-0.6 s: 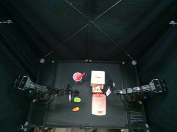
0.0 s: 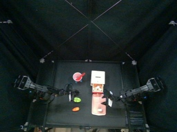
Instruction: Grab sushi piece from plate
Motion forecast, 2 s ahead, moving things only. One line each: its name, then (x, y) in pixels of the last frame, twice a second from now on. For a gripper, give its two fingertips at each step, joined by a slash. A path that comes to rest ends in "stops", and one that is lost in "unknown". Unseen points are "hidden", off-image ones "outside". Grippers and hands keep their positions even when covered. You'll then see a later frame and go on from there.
robot's right gripper: (102, 104)/(102, 98) (101, 110)/(101, 104) (100, 113)/(99, 107) (100, 113)/(99, 107) (100, 111)/(99, 108)

